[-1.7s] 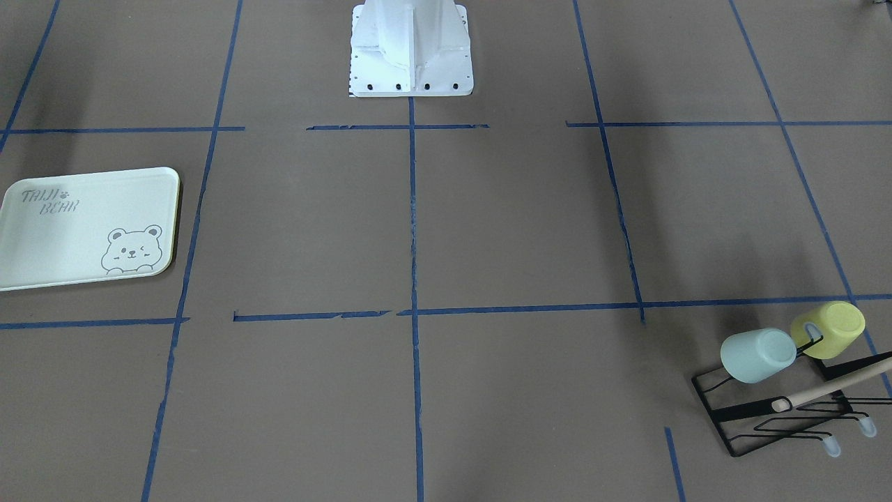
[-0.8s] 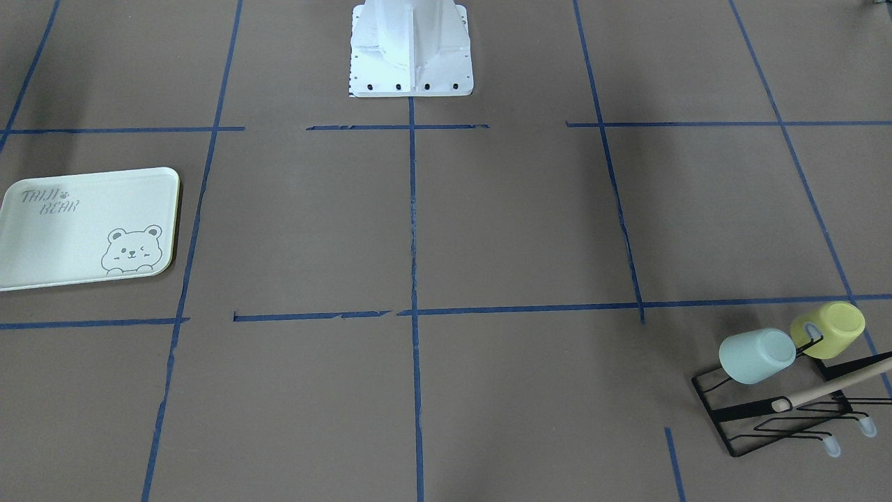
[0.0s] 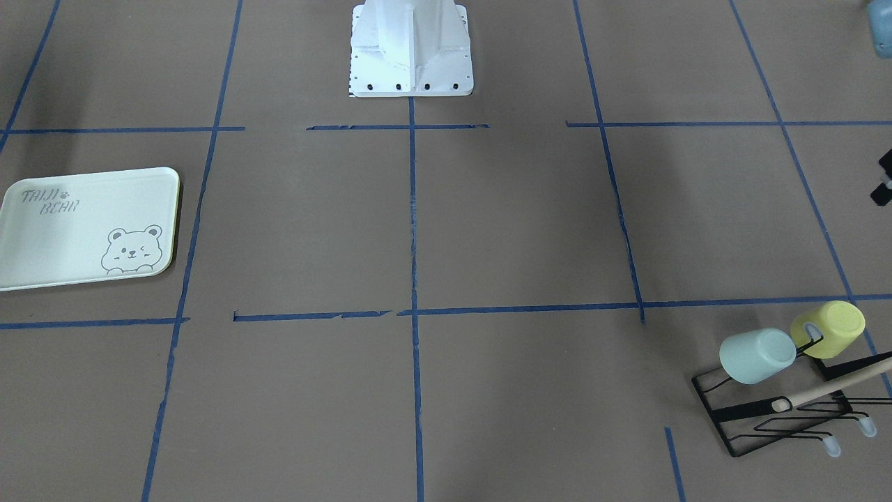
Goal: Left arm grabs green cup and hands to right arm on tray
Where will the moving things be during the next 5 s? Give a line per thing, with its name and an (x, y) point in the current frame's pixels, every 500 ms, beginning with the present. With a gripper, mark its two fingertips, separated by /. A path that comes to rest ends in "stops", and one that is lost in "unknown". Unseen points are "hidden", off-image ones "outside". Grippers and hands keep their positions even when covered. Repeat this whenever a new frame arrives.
robot's left gripper: outside/(882, 202) (845, 259)/(785, 263) (827, 305)/(766, 316) (815, 336)/(756, 348) (808, 346)/(751, 358) (799, 349)/(744, 360) (792, 351)/(737, 362) (791, 352)/(736, 363) (782, 358)/(739, 366) (784, 359)/(743, 365) (787, 348)/(743, 352)

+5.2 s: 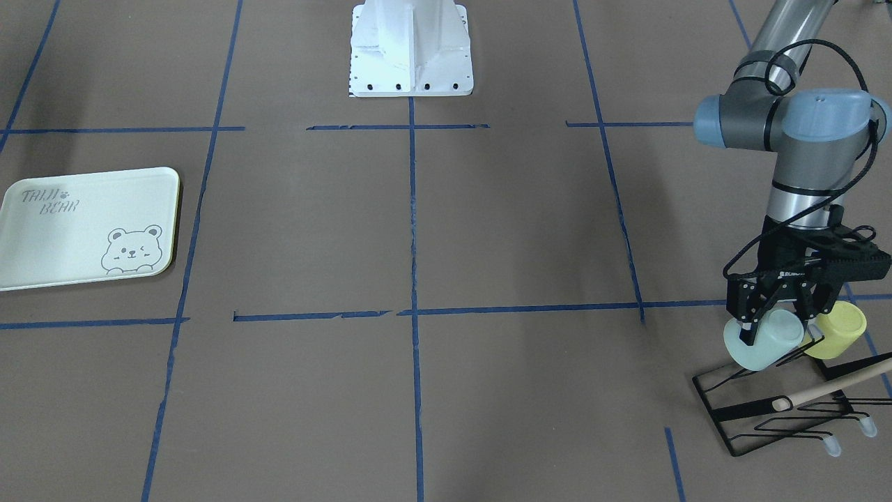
pale green cup: (764, 339) (774, 321) (785, 303) (689, 276) (596, 237) (525, 194) (459, 152) (442, 129) (425, 106) (408, 84) (406, 82)
robot's left gripper: (793, 340)/(749, 343) (830, 324)/(783, 327) (838, 299)/(791, 304) (717, 280)/(685, 284) (609, 245)/(586, 242) (522, 201)/(504, 193) (472, 163)/(457, 151) (440, 128)/(430, 112) (426, 105)/(417, 86) (419, 103)/(410, 84) (417, 102)/(407, 82)
robot's right gripper: outside outside outside outside (19, 159)/outside (81, 133)/(55, 158) (137, 100)/(126, 136) (209, 56)/(214, 104) (272, 24)/(283, 74) (325, 18)/(334, 67) (355, 19)/(358, 67)

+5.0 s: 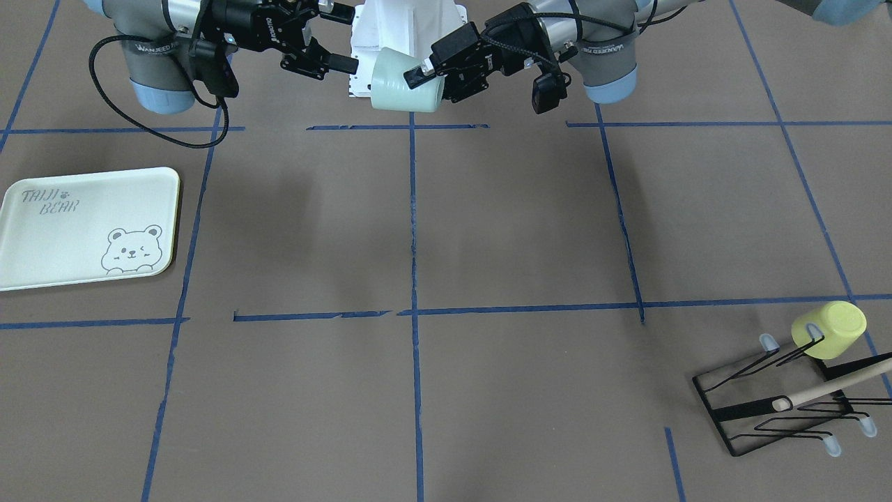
pale green cup: (406, 82) (403, 81) (401, 79) (399, 78) (399, 78) (399, 79) (399, 79) (400, 78) (401, 76) (388, 80) (356, 99)
robot's left gripper: (417, 101)/(407, 82) (413, 98)/(403, 79) (411, 97)/(401, 78) (411, 97)/(401, 78) (411, 97)/(401, 77) (411, 94)/(401, 75) (414, 96)/(403, 74) (418, 98)/(405, 70) (425, 104)/(412, 76) (435, 114)/(423, 85) (477, 179)/(462, 162)
robot's right gripper: (357, 19)/(360, 67) (376, 34)/(376, 79) (384, 40)/(383, 85) (397, 40)/(395, 84) (403, 50)/(401, 78) (405, 62)/(404, 73) (405, 64)/(404, 72) (404, 62)/(404, 67) (402, 61)/(402, 63) (394, 59)/(394, 60) (363, 88)/(363, 89)

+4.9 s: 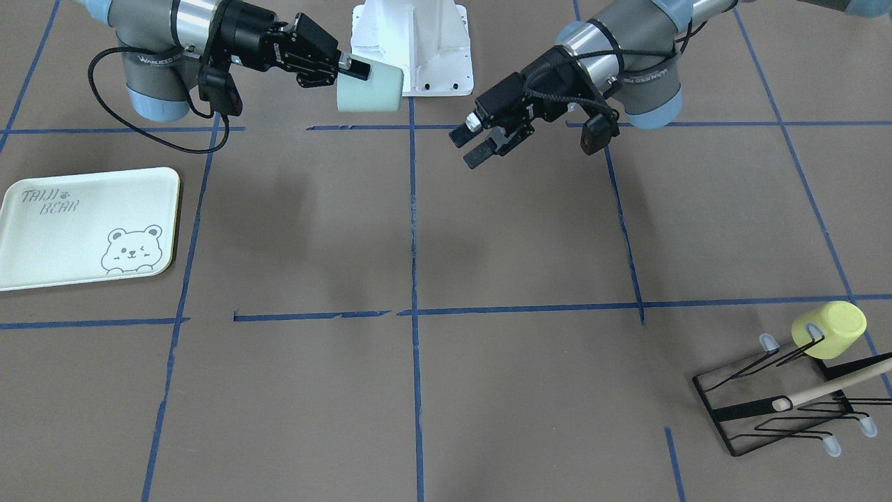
pale green cup: (369, 86) (299, 155) (192, 186) (80, 211) hidden hidden (33, 212) (42, 214) (57, 219) (67, 222) (67, 222)
robot's left gripper: (466, 162)/(453, 141) (553, 227)/(521, 221) (694, 225)/(648, 220) (822, 193)/(762, 184) outside/(862, 143) outside outside outside stops
robot's right gripper: (369, 76)/(369, 77) (307, 150)/(306, 150) (231, 197)/(230, 197) (114, 214)/(112, 214) outside outside (30, 209)/(28, 209) (71, 215)/(69, 215) (88, 226)/(85, 226) (105, 221)/(65, 225) (26, 190)/outside

